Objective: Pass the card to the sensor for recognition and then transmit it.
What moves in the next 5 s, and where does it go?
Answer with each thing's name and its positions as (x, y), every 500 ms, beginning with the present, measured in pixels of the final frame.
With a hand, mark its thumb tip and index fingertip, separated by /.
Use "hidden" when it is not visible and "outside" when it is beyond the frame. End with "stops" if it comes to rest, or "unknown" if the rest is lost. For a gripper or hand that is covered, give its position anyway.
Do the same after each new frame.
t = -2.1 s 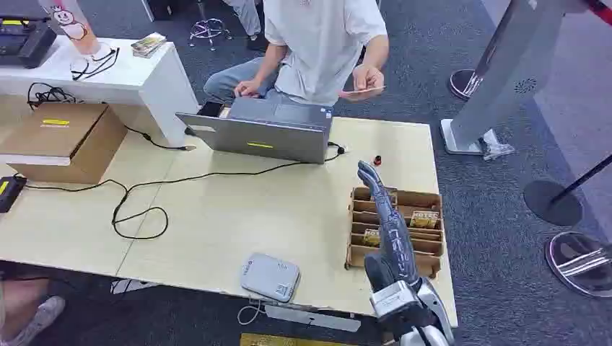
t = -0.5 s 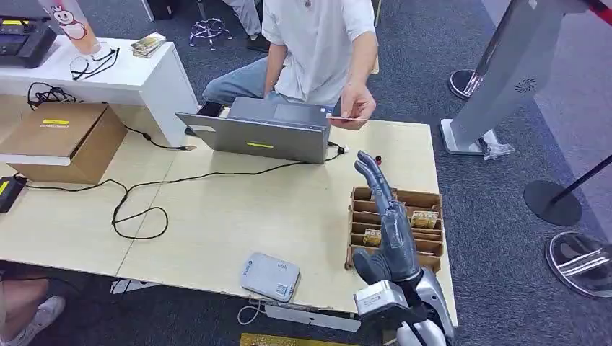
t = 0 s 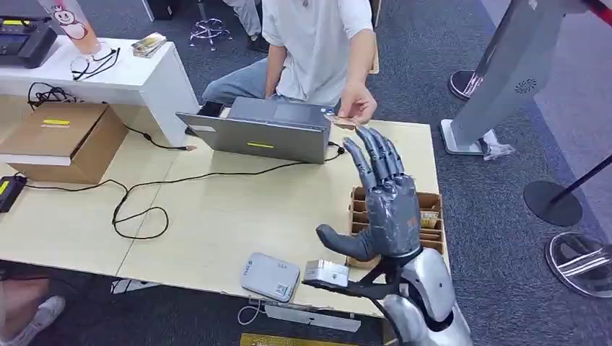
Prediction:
gold hotel key card: (342, 121) (328, 121) (327, 140) (323, 146) (321, 154) (326, 163) (327, 156) (327, 153) (327, 154) (321, 161) (308, 176)
robot hand: (320, 229)/(345, 141) (303, 207)/(323, 128) (300, 196)/(318, 123) (305, 185)/(319, 117) (320, 178)/(322, 116) (332, 173)/(324, 119) (332, 161)/(327, 138) (330, 156)/(327, 144) (329, 156)/(325, 144) (324, 161)/(321, 149) (316, 174)/(313, 162)
human hand on the right: (341, 116)/(335, 123) (328, 115)/(327, 123) (330, 130)/(325, 139) (325, 138)/(318, 143) (320, 146)/(326, 154) (324, 154)/(329, 162) (325, 151)/(323, 160) (329, 144)/(333, 153) (333, 137)/(350, 141) outside outside

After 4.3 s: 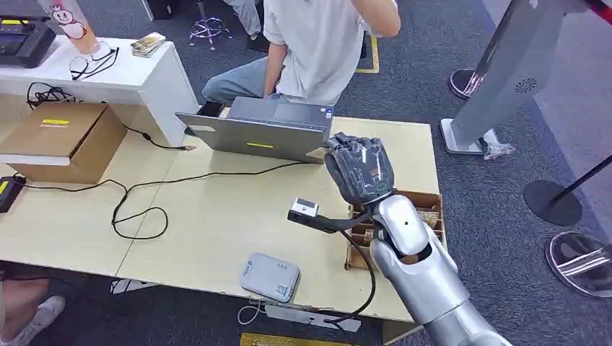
gold hotel key card: (326, 155) (313, 170) (301, 185) (290, 201) (286, 221) (277, 239) (276, 250) (279, 254) (282, 258) (279, 262) (275, 267)
robot hand: (327, 156)/(324, 144) (319, 169)/(316, 157) (311, 182)/(308, 170) (305, 196)/(302, 182) (300, 215)/(296, 199) (292, 233)/(288, 217) (291, 243)/(286, 228) (294, 250)/(289, 234) (295, 254)/(291, 239) (292, 258)/(288, 243) (287, 263)/(284, 247)
human hand on the left: (270, 100)/(265, 105) (270, 98)/(265, 103) (270, 96)/(265, 101) (272, 95)/(266, 99) (280, 101)/(276, 106) (289, 105)/(286, 109) (289, 102)/(286, 107) (284, 68)/(287, 75) (265, 44)/(273, 55) outside outside
human hand on the right: outside outside outside (264, 89)/(257, 96) (319, 100)/(321, 109) (342, 136)/(349, 142) (328, 79)/(324, 89) (284, 52)/(277, 64) (262, 41)/(255, 53) (258, 46)/(252, 57) (257, 55)/(251, 65)

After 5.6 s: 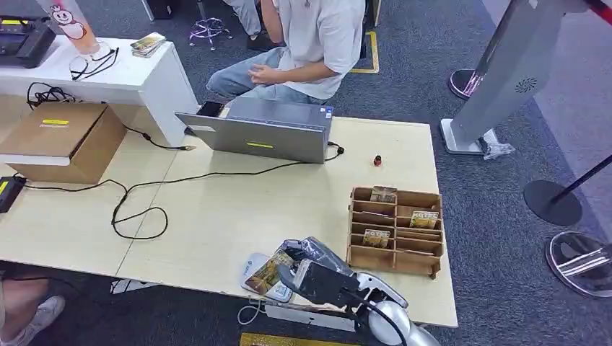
human hand on the left: outside outside outside outside (271, 68)/(264, 72) (271, 68)/(265, 72) (270, 72)/(265, 76) (269, 77)/(264, 81) (264, 81)/(258, 85) (247, 86)/(237, 91) (237, 94)/(227, 102)
human hand on the right: (255, 67)/(250, 75) (265, 71)/(258, 79) (274, 61)/(265, 69) (298, 51)/(289, 54) (289, 55)/(280, 61) (281, 57)/(273, 63) (303, 74)/(299, 80) (331, 94)/(334, 102) (352, 116)/(360, 125) (346, 131)/(354, 140) (334, 120)/(345, 135)

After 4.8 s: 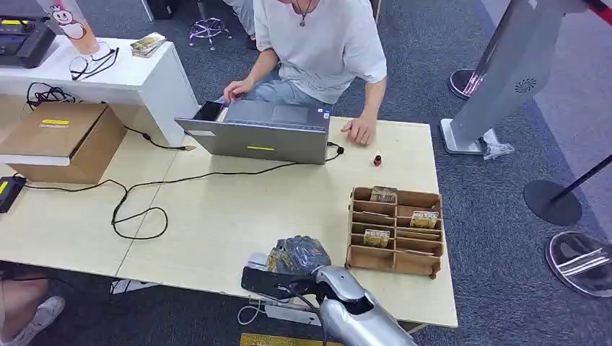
gold hotel key card: (276, 264) (276, 265) (275, 265) (273, 265) (268, 262) (262, 256) (260, 244) (274, 231) (288, 220) (295, 212) (304, 196)
robot hand: (281, 262)/(274, 248) (280, 263)/(274, 250) (278, 263)/(273, 250) (277, 263)/(271, 250) (273, 260)/(266, 247) (270, 253)/(266, 238) (272, 241)/(273, 222) (288, 226)/(288, 209) (303, 215)/(302, 199) (310, 208)/(310, 192) (318, 195)/(319, 179)
human hand on the left: (236, 92)/(228, 100) (238, 98)/(227, 104) (237, 99)/(226, 104) (239, 97)/(227, 103) (239, 92)/(229, 97) (241, 89)/(233, 92) (248, 90)/(241, 92) (253, 91)/(245, 94) (255, 93)/(247, 95) (257, 97)/(249, 98) (260, 97)/(252, 98)
human hand on the right: (342, 130)/(352, 138) (322, 105)/(335, 131) (317, 103)/(332, 131) (318, 103)/(333, 130) (337, 114)/(343, 129) (353, 121)/(352, 128) (356, 119)/(353, 127) (358, 115)/(354, 124) (356, 107)/(348, 117) (337, 97)/(318, 107) (325, 110)/(308, 121)

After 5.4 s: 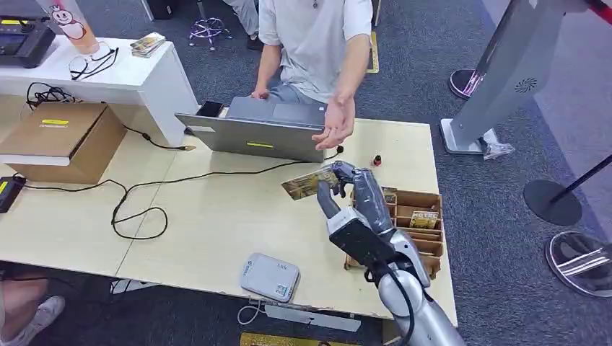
gold hotel key card: (310, 184) (319, 159) (316, 154) (312, 149) (307, 145) (300, 141) (236, 60) (282, 61) (283, 67) stops
robot hand: (322, 184)/(327, 168) (330, 163)/(337, 147) (323, 159)/(326, 145) (316, 154)/(315, 142) (310, 157)/(306, 136) (305, 162)/(297, 129) (303, 173)/(295, 118) (287, 180)/(298, 116) (310, 187)/(318, 122) (351, 211)/(347, 150) (368, 242)/(360, 178)
human hand on the left: (263, 97)/(255, 98) (264, 97)/(256, 98) (264, 97)/(257, 99) (265, 97)/(257, 99) (265, 98)/(257, 99) (265, 98)/(257, 99) (264, 95)/(256, 98) (250, 83)/(242, 86) (229, 106)/(208, 104) (222, 115)/(195, 112) (223, 114)/(195, 112)
human hand on the right: (324, 132)/(314, 139) (325, 140)/(310, 146) (317, 140)/(299, 145) (309, 140)/(288, 144) (304, 138)/(282, 140) (299, 134)/(276, 135) (248, 63)/(238, 71) (280, 65)/(273, 69) (282, 68)/(274, 72) stops

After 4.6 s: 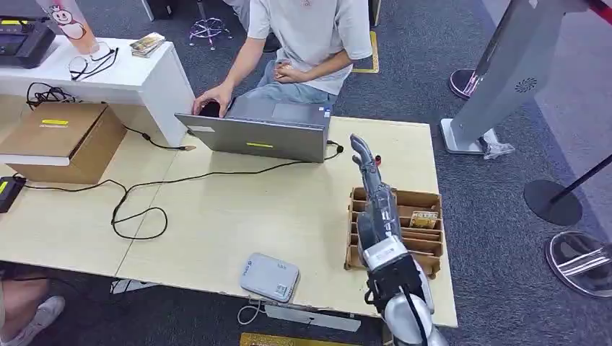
robot hand: (361, 218)/(354, 158) (369, 248)/(361, 184) (386, 268)/(371, 210) (386, 269)/(376, 211) (382, 270)/(379, 209) (366, 271)/(376, 197) (344, 266)/(360, 192) (324, 262)/(346, 188) (328, 259)/(347, 190) (331, 256)/(347, 192) (345, 250)/(347, 192)
human hand on the left: (222, 115)/(195, 112) (224, 114)/(195, 112) (213, 106)/(196, 111) (219, 111)/(195, 111) (223, 115)/(194, 112) (227, 112)/(200, 109) (251, 97)/(238, 100) (272, 84)/(271, 92) stops

